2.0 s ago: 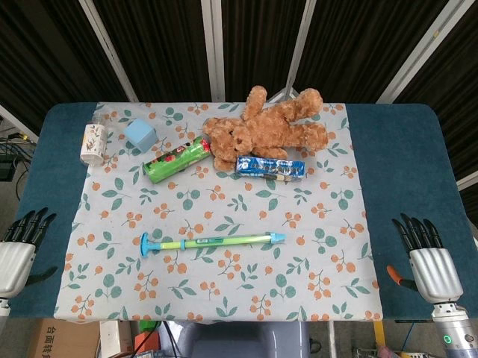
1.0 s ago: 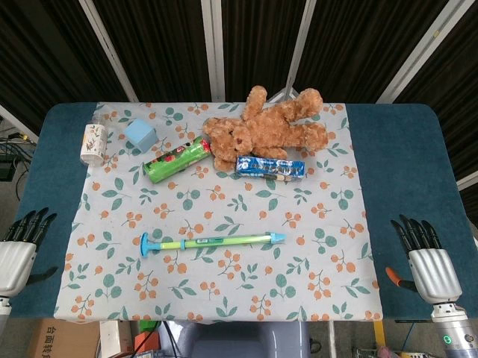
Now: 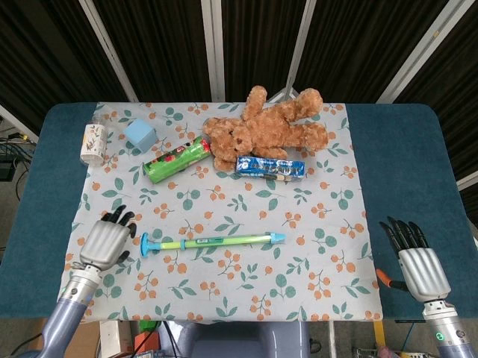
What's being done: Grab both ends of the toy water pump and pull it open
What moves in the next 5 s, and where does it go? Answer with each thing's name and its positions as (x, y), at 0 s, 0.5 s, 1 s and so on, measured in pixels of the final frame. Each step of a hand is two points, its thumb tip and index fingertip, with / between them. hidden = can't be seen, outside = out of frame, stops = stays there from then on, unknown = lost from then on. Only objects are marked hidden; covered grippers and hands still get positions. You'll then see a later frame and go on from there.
green and blue toy water pump: (212, 242) (212, 242) (212, 242) (212, 245) (213, 252) (214, 254) (219, 248) (229, 245) (236, 245) stops
left robot hand: (128, 252)/(133, 236) (150, 251)/(157, 237) (150, 251)/(156, 238) (150, 252)/(156, 239) (149, 252)/(155, 240) (151, 251)/(157, 239) (155, 245)/(162, 235) (165, 247)/(170, 238) (173, 248)/(177, 239) stops
right robot hand: (376, 269)/(380, 222) (375, 269)/(378, 222) (373, 269)/(377, 222) (372, 270)/(376, 223) (371, 271)/(376, 224) (367, 276)/(368, 228) (347, 275)/(344, 227) (326, 271)/(323, 237) (310, 271)/(308, 233) (301, 271)/(294, 241) (294, 268)/(291, 240)

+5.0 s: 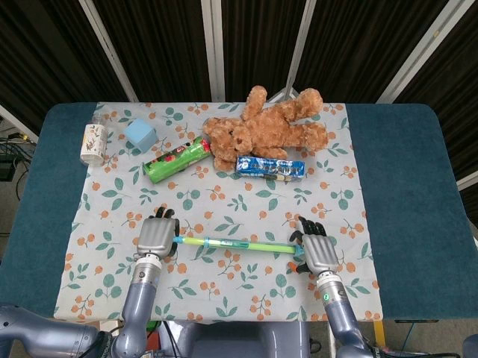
green and blue toy water pump: (235, 244) (235, 245) (235, 247) (237, 246) (240, 242) (242, 238) (245, 235) (249, 233) (252, 231) stops
left robot hand: (173, 247)/(176, 237) (174, 248)/(178, 238) (174, 248)/(177, 238) (176, 249)/(178, 239) (175, 248)/(176, 239) (166, 246)/(167, 237) (156, 245)/(157, 236) (150, 245)/(150, 235) (147, 244)/(147, 235) stops
right robot hand: (294, 268)/(291, 240) (291, 267)/(289, 242) (288, 264)/(288, 247) (290, 256)/(292, 244) (300, 250)/(303, 237) (316, 243)/(318, 231) (329, 238)/(332, 226) (340, 234)/(343, 222) (348, 232)/(353, 220) (352, 233)/(356, 221) (356, 234)/(361, 222)

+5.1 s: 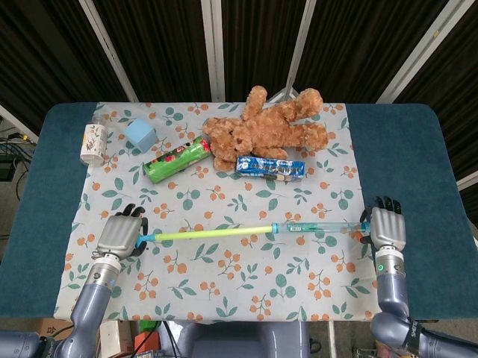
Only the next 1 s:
left robot hand: (144, 244)/(145, 235) (143, 257)/(150, 211) (134, 251)/(143, 202)
right robot hand: (357, 234)/(361, 222) (358, 240)/(368, 209) (361, 240)/(364, 200)

